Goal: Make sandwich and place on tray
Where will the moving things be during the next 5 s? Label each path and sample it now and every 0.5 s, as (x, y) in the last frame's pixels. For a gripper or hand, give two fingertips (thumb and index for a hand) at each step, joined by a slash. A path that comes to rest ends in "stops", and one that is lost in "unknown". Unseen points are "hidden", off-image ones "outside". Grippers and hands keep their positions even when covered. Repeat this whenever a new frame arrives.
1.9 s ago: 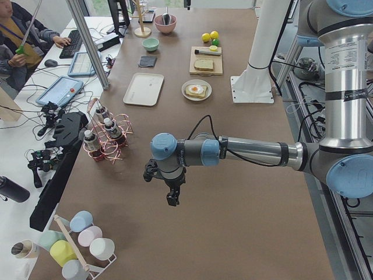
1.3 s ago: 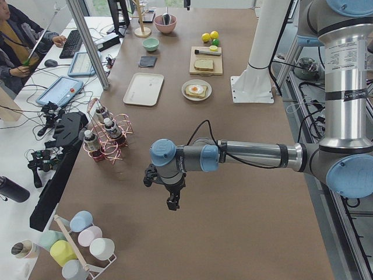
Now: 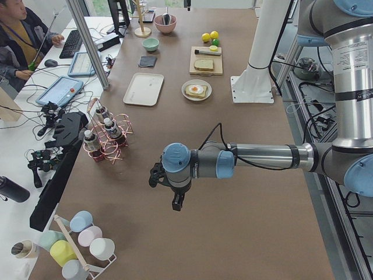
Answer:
human hand on the left: (30, 71)/(32, 73) (31, 71)/(33, 73) (33, 71)/(34, 73) (34, 69)/(36, 72) (34, 67)/(36, 70) (35, 65)/(37, 68) (36, 63)/(37, 66) (36, 61)/(38, 65) (37, 60)/(39, 63) stops
human hand on the right: (58, 45)/(62, 43) (51, 46)/(57, 46) (48, 47)/(54, 48) stops
robot's left gripper: (180, 202)/(186, 181) (179, 194)/(186, 174) (181, 192)/(188, 172) (190, 191)/(195, 171) (192, 189)/(196, 169) (190, 186)/(195, 167) (188, 183)/(194, 164) (185, 182)/(192, 163) (184, 182)/(190, 163) stops
robot's right gripper: (191, 12)/(190, 8) (193, 13)/(192, 8) (193, 13)/(192, 9) (194, 10)/(193, 7) (196, 10)/(196, 7) (197, 17)/(196, 14) (196, 31)/(195, 28) (197, 49)/(197, 46) (201, 59)/(201, 56) (204, 62)/(204, 59) (205, 63)/(206, 61)

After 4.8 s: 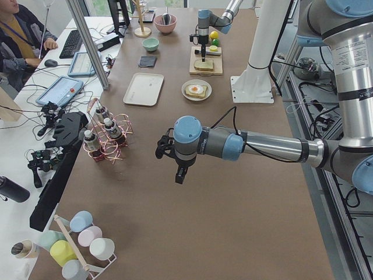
plain bread slice: (204, 65) (203, 66) (202, 66) (200, 71) (197, 76) (195, 81) (196, 83) (196, 85) (197, 87) stops
robot's right gripper: (205, 63)/(205, 60) (206, 63)/(206, 63) (205, 63)/(205, 63) (198, 63)/(198, 63) (195, 70)/(195, 70) (198, 77)/(198, 77) (200, 80)/(200, 80) (200, 82)/(200, 82) (199, 82)/(199, 82) stops

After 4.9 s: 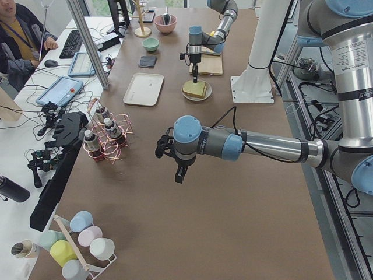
robot's left gripper: (181, 179)/(188, 160) (181, 179)/(188, 160) (181, 179)/(188, 160) (178, 173)/(184, 154) (179, 146)/(183, 130) (185, 121)/(188, 107) (195, 104)/(196, 92) (199, 97)/(201, 86) (198, 97)/(200, 87) (197, 100)/(198, 91) (196, 102)/(196, 96)
robot's right gripper: (197, 83)/(197, 83) (198, 82)/(198, 82) (198, 83)/(198, 82) (196, 80)/(197, 78) (189, 69)/(192, 66) (185, 55)/(188, 53) (187, 42)/(189, 40) (191, 34)/(191, 32) (196, 28)/(196, 25) (200, 25)/(199, 22) (200, 24)/(199, 22)

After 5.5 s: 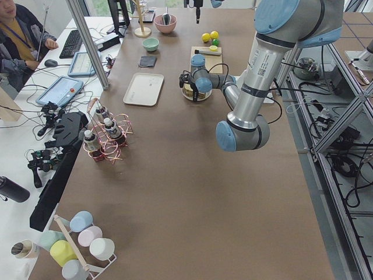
plain bread slice: (196, 87) (192, 85) (189, 83) (181, 81) (165, 82) (149, 83) (142, 83) stops
round white plate: (196, 90) (193, 88) (189, 85) (182, 83) (166, 84) (150, 85) (143, 86) stops
bread slice with fried egg: (196, 91) (192, 88) (189, 86) (182, 84) (165, 85) (149, 86) (142, 87) stops
human hand on the right: (48, 47)/(55, 48) (48, 47)/(55, 48) (48, 47)/(55, 48) (48, 47)/(55, 48) (48, 48)/(55, 48) (48, 48)/(55, 48) (49, 49)/(56, 49) (50, 48)/(57, 47) (54, 43)/(61, 41) (57, 38)/(64, 35) (60, 36)/(67, 32)
robot's left gripper: (195, 103)/(195, 98) (195, 101)/(195, 100) (192, 96)/(192, 95) (182, 92)/(182, 92) (160, 90)/(160, 90) (145, 93)/(145, 92) (143, 94)/(143, 94) (142, 96)/(142, 94) (141, 99)/(142, 90) (149, 111)/(150, 101) (152, 126)/(157, 116)
robot's right gripper: (199, 24)/(199, 21) (199, 23)/(199, 21) (200, 23)/(200, 20) (201, 22)/(201, 20) (203, 21)/(203, 19) (203, 21)/(203, 18) (203, 21)/(203, 18) (203, 21)/(203, 18) (202, 20)/(202, 18) (200, 20)/(200, 17) (196, 16)/(195, 13)

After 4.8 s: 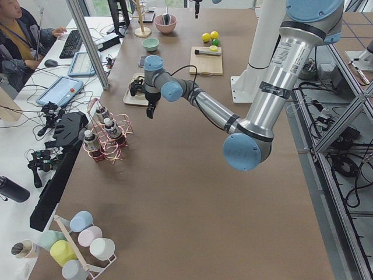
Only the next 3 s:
robot's left gripper: (151, 118)/(155, 108) (151, 141)/(159, 129) (155, 167)/(164, 151) (174, 186)/(180, 167) (175, 187)/(180, 167) (174, 184)/(178, 164) (174, 184)/(178, 164)
robot's right gripper: (198, 19)/(198, 16) (191, 11)/(191, 6) (192, 3)/outside stops

